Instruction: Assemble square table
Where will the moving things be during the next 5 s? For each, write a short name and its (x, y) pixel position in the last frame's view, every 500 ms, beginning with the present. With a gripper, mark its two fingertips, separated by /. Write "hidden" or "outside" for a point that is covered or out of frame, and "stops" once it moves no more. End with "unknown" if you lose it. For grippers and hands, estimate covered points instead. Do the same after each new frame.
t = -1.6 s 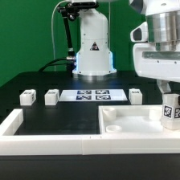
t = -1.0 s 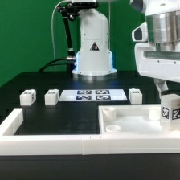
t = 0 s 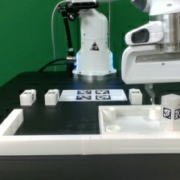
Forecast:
gripper: (160, 104)/outside (161, 106)/outside (157, 108)/outside (165, 106)/(178, 104) (164, 106)/(178, 105) (164, 105)/(178, 106) (167, 104)/(178, 106) (162, 103)/outside (157, 106)/outside (157, 106)/outside (158, 108)/outside

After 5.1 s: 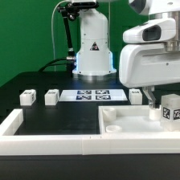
white table leg with tags: (172, 114) (172, 114) (172, 114) (164, 113) (159, 113) stops
white square tabletop: (138, 124) (138, 124) (138, 124) (133, 122) (130, 122) stops
gripper: (158, 108)/outside (167, 107)/outside (165, 106)/outside (157, 105)/(173, 106) (148, 104)/(174, 108) (149, 97)/outside (150, 96)/outside (143, 88)/(178, 88) (140, 85)/(172, 84) (135, 87)/(164, 86) (135, 88)/(162, 87)

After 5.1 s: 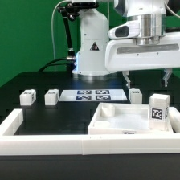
gripper: (134, 88)/(161, 87) (132, 88)/(158, 87) (129, 89)/(155, 87) (127, 87)/(151, 87) (128, 83)/(152, 83) (127, 89)/(150, 87) (126, 91)/(149, 89) (124, 91)/(147, 90) (125, 93)/(147, 92) (125, 97)/(147, 96) (131, 97)/(142, 97)

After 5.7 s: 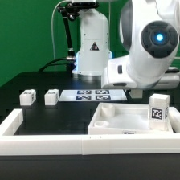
white table leg with tags: (136, 90) (136, 84) (136, 79) (136, 76) (135, 73) (133, 71) (128, 76) (123, 81) (117, 83) (108, 89) (107, 89)
gripper: (131, 93)/(140, 93) (130, 78)/(140, 78) (130, 83)/(140, 83) (131, 74)/(143, 73) (131, 77)/(142, 76) (127, 70)/(140, 69) (126, 71)/(138, 70) (117, 79)/(130, 78) (112, 80)/(125, 80) (100, 86)/(114, 86) (100, 87)/(114, 86)

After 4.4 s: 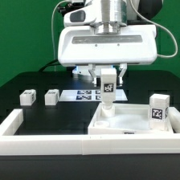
white table leg with tags: (108, 89) (108, 89) (105, 93) (103, 101) (102, 106) (102, 107) (101, 108) stops
gripper: (102, 86)/(116, 85) (100, 87)/(114, 86) (96, 89)/(111, 89) (94, 101)/(109, 101) (94, 105)/(109, 106) (94, 107)/(109, 108) (86, 107)/(117, 108) (84, 98)/(117, 98) (89, 98)/(121, 96) (87, 104)/(119, 101) (88, 103)/(115, 100)

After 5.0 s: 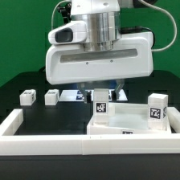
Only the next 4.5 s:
white table leg with tags: (157, 112) (158, 112) (160, 111) (165, 109) stops
white square tabletop: (130, 121) (130, 121) (131, 120) (133, 119) stops
white table leg with tags: (101, 109) (102, 109) (103, 109) (110, 109) (112, 110) stops
gripper: (88, 103)/(115, 100) (93, 102)/(108, 101) (94, 102)/(109, 102) (103, 102)/(114, 104) (106, 102)/(114, 105) (103, 100)/(125, 106) (98, 103)/(130, 103) (97, 104)/(130, 101) (98, 105)/(124, 101) (104, 104)/(118, 102)

